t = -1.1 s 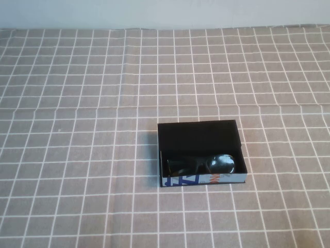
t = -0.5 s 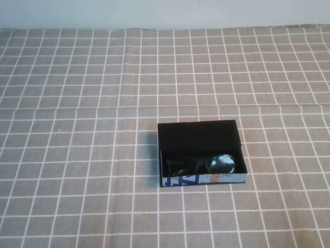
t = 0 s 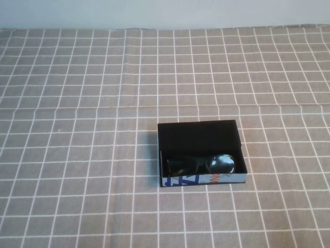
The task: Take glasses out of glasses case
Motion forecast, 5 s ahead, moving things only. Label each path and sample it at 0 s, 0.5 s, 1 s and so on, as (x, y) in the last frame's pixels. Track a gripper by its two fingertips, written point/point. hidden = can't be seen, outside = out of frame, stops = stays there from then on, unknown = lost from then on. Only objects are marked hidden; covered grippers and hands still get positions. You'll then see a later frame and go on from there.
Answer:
black-framed glasses: (201, 165) (201, 165) (201, 165) (202, 167) (203, 170) (203, 171) (203, 171) (218, 143) (259, 115) (298, 179) (284, 181)
open black glasses case: (202, 153) (202, 153) (202, 153) (202, 155) (203, 158) (203, 159) (203, 160) (202, 155) (201, 151) stops
robot's right gripper: outside outside outside (303, 104)/(303, 104) (230, 141)/(230, 141) (208, 165)/(208, 149) (201, 173)/(201, 160) (198, 149)/(199, 148) (269, 93)/(271, 93) (297, 175)/(298, 175) (280, 173)/(291, 173)

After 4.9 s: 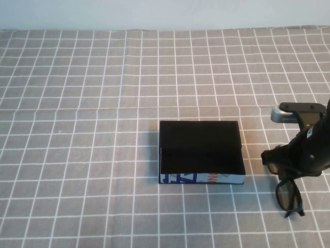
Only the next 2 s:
robot's right gripper: (283, 174)/(289, 174) (301, 124)/(317, 123) outside outside outside

